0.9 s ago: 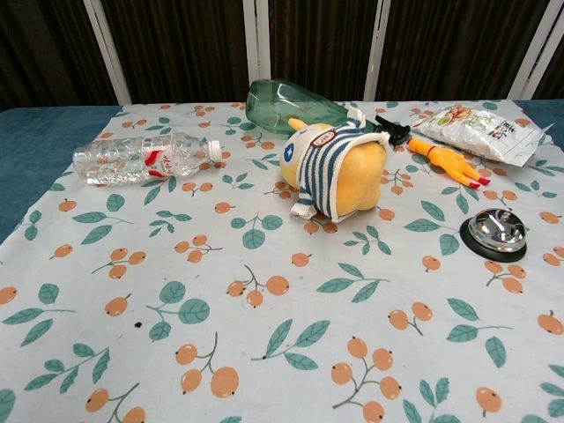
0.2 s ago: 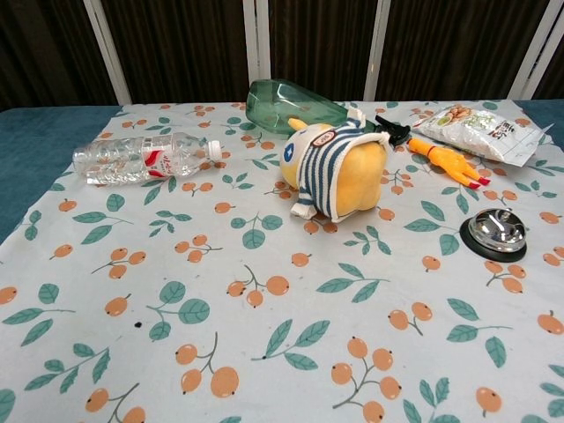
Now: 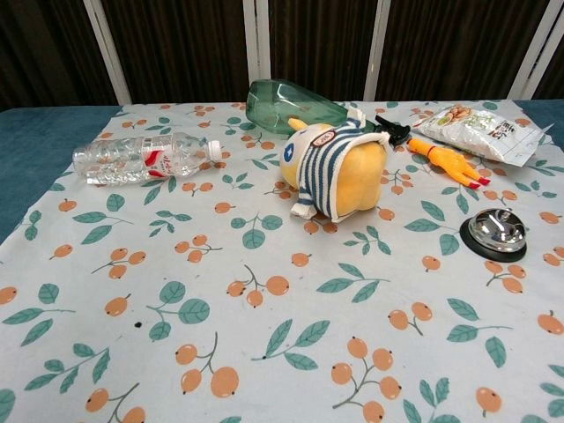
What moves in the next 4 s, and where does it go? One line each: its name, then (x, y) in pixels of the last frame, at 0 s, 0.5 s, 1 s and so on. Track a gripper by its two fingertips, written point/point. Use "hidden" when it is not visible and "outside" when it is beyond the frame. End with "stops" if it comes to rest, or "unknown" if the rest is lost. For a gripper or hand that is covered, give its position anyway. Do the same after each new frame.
orange-tipped gripper: outside (543, 124)/(544, 121) (471, 138)/(473, 135) (457, 164)/(458, 160) (455, 186)/(456, 183) (453, 202)/(453, 198) (455, 204)/(456, 201) (456, 179)/(457, 176) (510, 133)/(512, 129)

